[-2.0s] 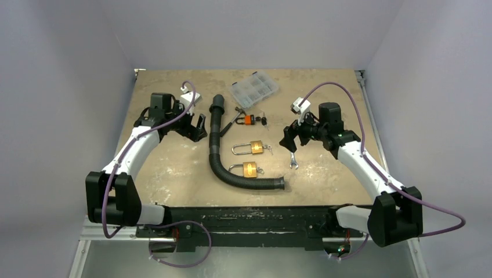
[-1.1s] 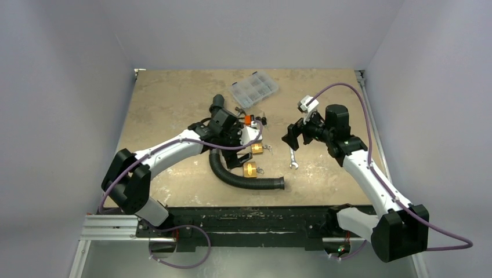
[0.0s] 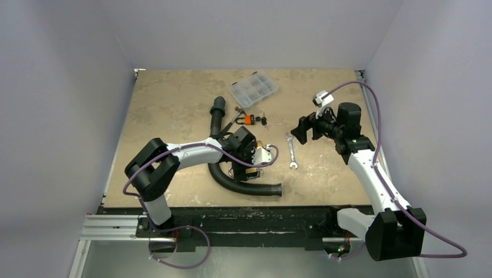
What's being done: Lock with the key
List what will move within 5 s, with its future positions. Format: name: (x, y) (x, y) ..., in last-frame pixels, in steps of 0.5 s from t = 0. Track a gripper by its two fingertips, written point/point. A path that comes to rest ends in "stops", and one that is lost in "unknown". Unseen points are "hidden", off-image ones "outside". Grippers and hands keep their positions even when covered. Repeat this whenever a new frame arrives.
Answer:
large brass padlock: (247, 171) (246, 171) (246, 168) (248, 162) (254, 159) (261, 158) (261, 158) (265, 157) (267, 149) stops
robot's left gripper: (245, 161)/(247, 180) (247, 164)/(248, 178) (247, 160)/(248, 175) (250, 154)/(251, 169) (261, 150)/(262, 165) (266, 149)/(266, 166) (265, 149)/(266, 166) (265, 143)/(266, 165) (246, 130)/(248, 149) (246, 143)/(247, 157) (256, 146)/(256, 157)
robot's right gripper: (292, 130)/(308, 120) (290, 131)/(305, 121) (287, 135)/(301, 124) (280, 143)/(290, 135) (272, 153)/(275, 149) (269, 156)/(270, 156) (267, 158)/(267, 159) (268, 159)/(268, 160) (271, 154)/(271, 152) (272, 147)/(272, 144) (270, 149)/(270, 146)

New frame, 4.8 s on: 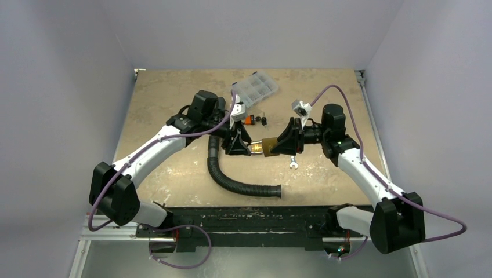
large brass padlock: (267, 147) (266, 148) (266, 150) (260, 155) (259, 157) (261, 156) (262, 155) (262, 155) (262, 153) (262, 151) (266, 145)
robot's left gripper: (251, 142)/(252, 153) (257, 151)/(257, 159) (259, 158)/(259, 159) (252, 163)/(252, 164) (250, 165)/(250, 165) (253, 165)/(253, 166) (255, 163)/(255, 164) (255, 163)/(255, 163) (255, 161)/(255, 161) (257, 159)/(257, 160) (256, 154)/(256, 160)
robot's right gripper: (270, 150)/(270, 146) (270, 149)/(269, 146) (269, 154)/(269, 151) (272, 156)/(271, 135) (274, 162)/(274, 141) (268, 168)/(266, 152) (263, 172)/(261, 161) (261, 167)/(259, 158) (259, 163)/(258, 156) (258, 160)/(258, 156) (260, 158)/(259, 155)

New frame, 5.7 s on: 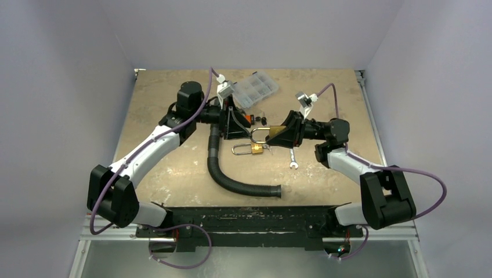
large brass padlock: (272, 135) (274, 136) (273, 136) (272, 137) (270, 138) (269, 139) (268, 140) stops
robot's left gripper: (251, 126)/(252, 135) (257, 128)/(257, 134) (259, 134)/(259, 136) (260, 136)/(260, 137) (260, 138)/(260, 138) (260, 140)/(260, 140) (260, 141)/(260, 141) (260, 142)/(260, 143) stops
robot's right gripper: (267, 141)/(266, 139) (267, 141)/(267, 139) (267, 141)/(266, 139) (265, 143)/(265, 141) (262, 145)/(262, 142) (261, 147)/(260, 144) (261, 148)/(260, 146) (260, 149)/(259, 147) stops

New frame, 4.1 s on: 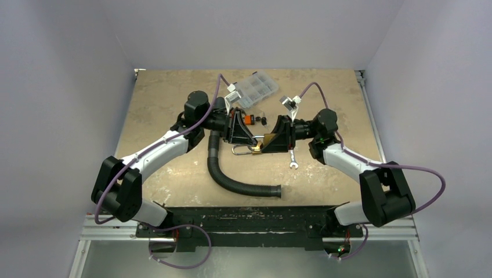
large brass padlock: (266, 142) (266, 143) (265, 143) (264, 144) (261, 143) (261, 138) (260, 136) (259, 136) (259, 134) stops
robot's left gripper: (259, 144)/(259, 145) (259, 145)/(259, 145) (259, 146)/(259, 146) (259, 146)/(259, 147) (256, 133)/(256, 133) (243, 117)/(247, 128) (252, 137)/(253, 140) (249, 137)/(249, 138) (252, 136)/(252, 137) stops
robot's right gripper: (260, 151)/(259, 148) (260, 151)/(258, 149) (259, 152)/(258, 150) (259, 153)/(258, 152) (254, 146)/(254, 145) (258, 142)/(257, 139) (253, 148)/(253, 145) (266, 141)/(269, 125) (260, 150)/(261, 132) (260, 140)/(259, 131) (258, 139)/(256, 132)

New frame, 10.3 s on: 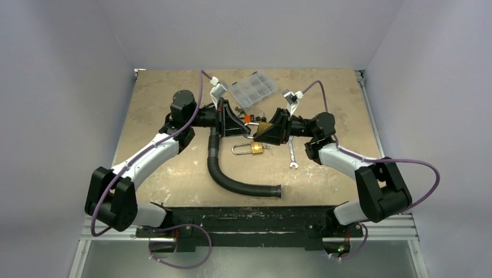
small silver key: hidden (272, 133) (269, 131) (271, 134) (272, 137) (272, 139) (272, 138) (272, 137) (277, 135) (287, 128) (325, 111)
robot's right gripper: (254, 139)/(253, 137) (264, 137)/(262, 128) (274, 136)/(273, 129) (272, 133)/(273, 127) (272, 131)/(272, 128) (273, 135)/(272, 130) (272, 137)/(272, 133) (272, 137)/(272, 133) (273, 136)/(273, 136) (291, 130)/(291, 130) (330, 109)/(330, 109)

